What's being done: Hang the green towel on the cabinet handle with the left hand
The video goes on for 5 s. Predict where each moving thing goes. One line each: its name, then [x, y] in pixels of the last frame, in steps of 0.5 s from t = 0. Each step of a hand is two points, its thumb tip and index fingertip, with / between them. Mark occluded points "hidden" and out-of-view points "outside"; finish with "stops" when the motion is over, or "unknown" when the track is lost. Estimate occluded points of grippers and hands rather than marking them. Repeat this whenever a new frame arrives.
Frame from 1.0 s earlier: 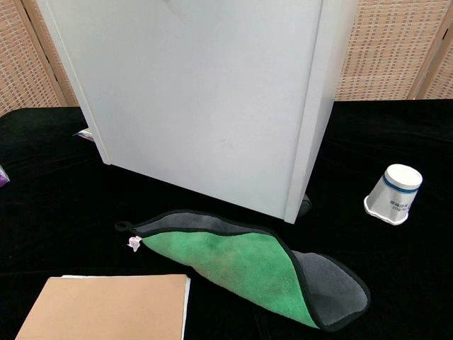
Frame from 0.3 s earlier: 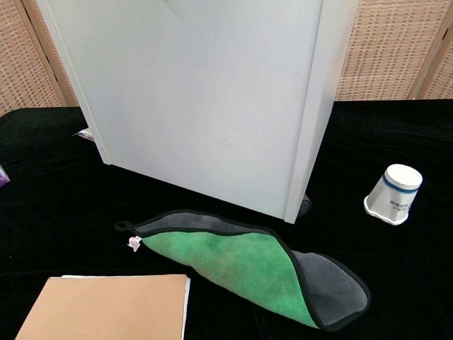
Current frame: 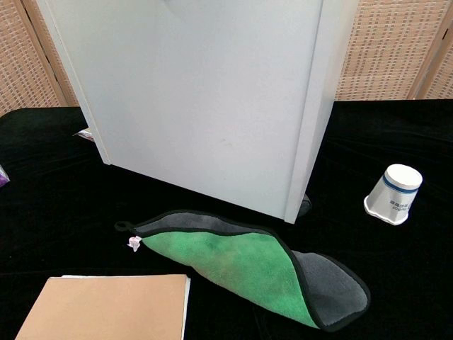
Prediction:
green and gray towel: [258, 266] [258, 266] [258, 266] [258, 266] [258, 266] [259, 268] [260, 272] [257, 267] [226, 232] [194, 189] [205, 174]
five-fingered robot hand: outside [6, 224]/[57, 140] [102, 237]/[146, 190] [131, 246]/[174, 205] [144, 250]/[181, 216] [150, 247]/[185, 215] [149, 248]/[170, 228] [145, 225]/[157, 215] [132, 160]/[145, 150] [130, 87]/[143, 77] [161, 62]/[175, 52]

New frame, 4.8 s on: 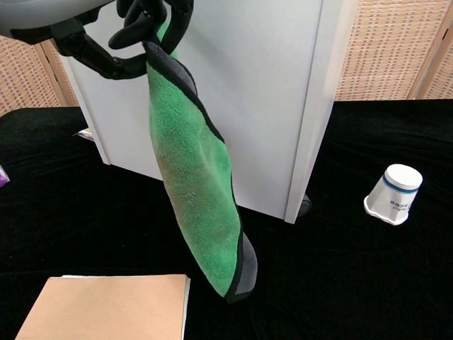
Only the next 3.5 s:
green and gray towel: [200, 174] [214, 174] [206, 174] [198, 173] [197, 183] [195, 192] [187, 185] [182, 178]
five-fingered robot hand: [152, 62]/[165, 52] [175, 62]/[189, 52] [169, 59]/[183, 50] [163, 57]/[178, 48] [168, 71]/[181, 63] [156, 107]/[217, 49] [84, 70]/[137, 19] [33, 36]/[71, 0]

